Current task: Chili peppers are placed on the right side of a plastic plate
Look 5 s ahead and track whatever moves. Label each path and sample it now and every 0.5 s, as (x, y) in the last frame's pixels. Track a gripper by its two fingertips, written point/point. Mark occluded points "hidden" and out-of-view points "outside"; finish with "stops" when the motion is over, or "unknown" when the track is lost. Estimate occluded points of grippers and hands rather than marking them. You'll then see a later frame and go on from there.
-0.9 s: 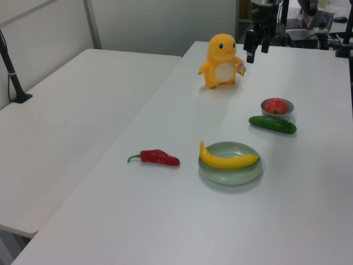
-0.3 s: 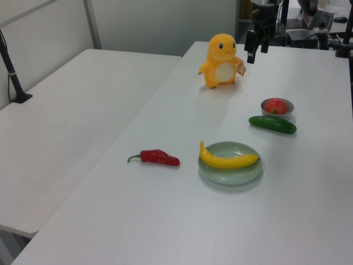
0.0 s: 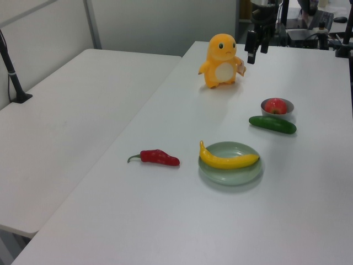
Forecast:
red chili pepper: (156, 157) (156, 157) (156, 157) (156, 157) (156, 157) (156, 157) (156, 157) (155, 158) (154, 147) (186, 126) (224, 124)
gripper: (264, 53)/(252, 63) (248, 63)/(236, 73) (212, 89)/(201, 98) (195, 107)/(181, 114) (183, 129)/(170, 138) (175, 145)/(162, 155) (171, 151)/(160, 162) (166, 159)/(162, 162) (165, 152)/(162, 155) (194, 126)/(190, 130) (233, 122)/(230, 127)

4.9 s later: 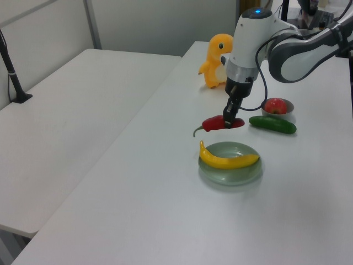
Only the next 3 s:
red chili pepper: (221, 124) (241, 125) (245, 128) (247, 135) (249, 142) stops
gripper: (230, 122)/(227, 126) (249, 123)/(246, 128) (255, 123)/(252, 128) (257, 124)/(251, 135) (254, 114)/(246, 129) (257, 68)/(248, 80) (260, 48)/(249, 57)

